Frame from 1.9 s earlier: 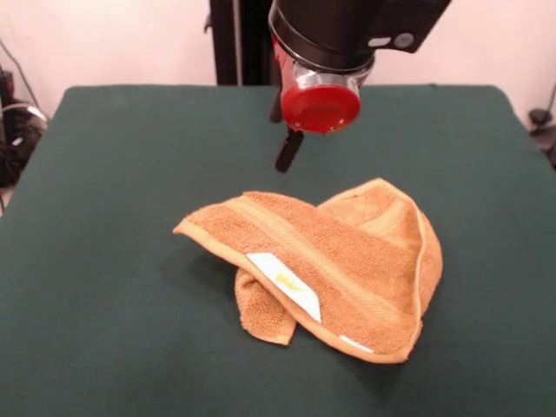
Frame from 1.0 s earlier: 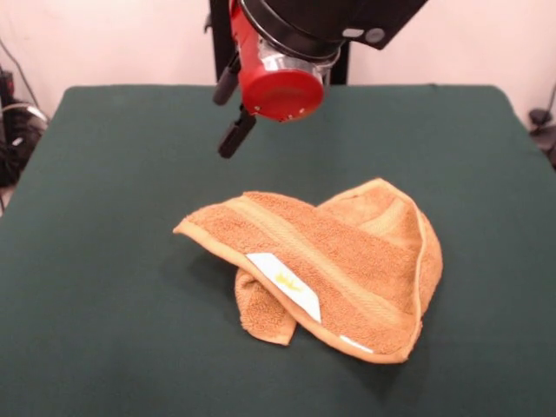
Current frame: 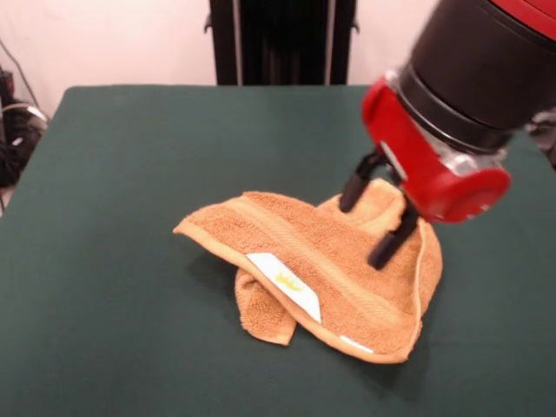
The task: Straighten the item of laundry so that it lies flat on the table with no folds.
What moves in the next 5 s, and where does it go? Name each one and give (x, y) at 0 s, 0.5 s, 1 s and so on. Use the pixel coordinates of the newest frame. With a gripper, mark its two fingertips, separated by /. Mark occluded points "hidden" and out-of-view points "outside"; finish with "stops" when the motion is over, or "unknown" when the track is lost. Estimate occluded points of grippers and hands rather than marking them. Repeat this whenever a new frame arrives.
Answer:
red gripper with black fingers: (344, 209)/(374, 266) (341, 248)/(374, 306) (251, 246)/(273, 306) (213, 224)/(226, 283) (242, 191)/(253, 246) (215, 217)/(225, 271) (203, 246)/(217, 299) (214, 218)/(226, 269) (198, 244)/(207, 292) (193, 253)/(201, 296) (210, 210)/(215, 253)

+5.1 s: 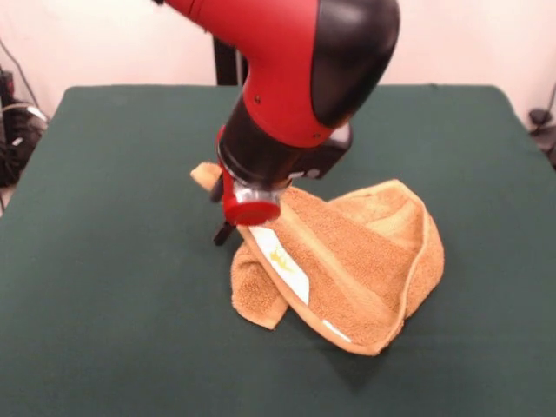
red gripper with black fingers: (215, 200)/(218, 242) (216, 191)/(220, 235) (218, 193)/(222, 236) (219, 188)/(221, 230) (217, 201)/(220, 242) (212, 234)/(220, 273) (217, 224)/(223, 264) (215, 197)/(220, 237) (207, 205)/(208, 245) (208, 208)/(207, 248) (212, 184)/(210, 220)

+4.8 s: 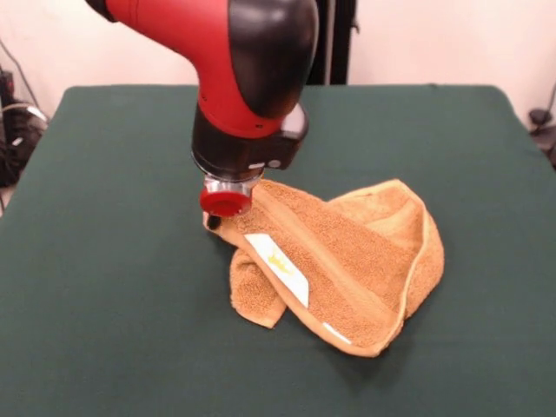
red gripper with black fingers: (214, 191)/(212, 228) (210, 173)/(208, 208) (204, 155)/(202, 190) (189, 140)/(190, 176) (175, 136)/(180, 176) (180, 157)/(185, 195) (204, 196)/(209, 233) (227, 213)/(235, 249) (228, 223)/(234, 259) (221, 226)/(224, 261) (211, 216)/(213, 249)

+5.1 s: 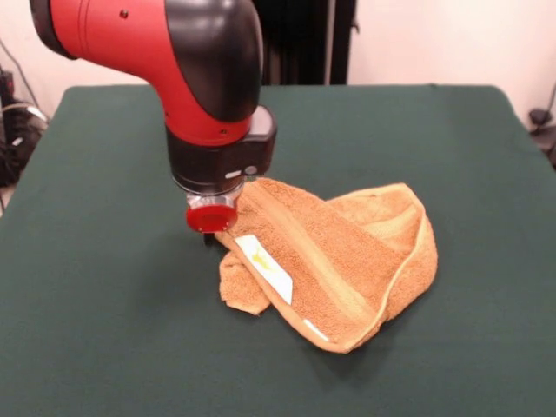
red gripper with black fingers: (208, 211)/(209, 243) (211, 190)/(212, 221) (218, 125)/(221, 154) (177, 134)/(180, 167) (144, 177)/(143, 215) (148, 198)/(148, 238) (167, 200)/(179, 242) (220, 198)/(244, 246) (280, 242)/(326, 295) (297, 308)/(366, 353) (318, 316)/(381, 359)

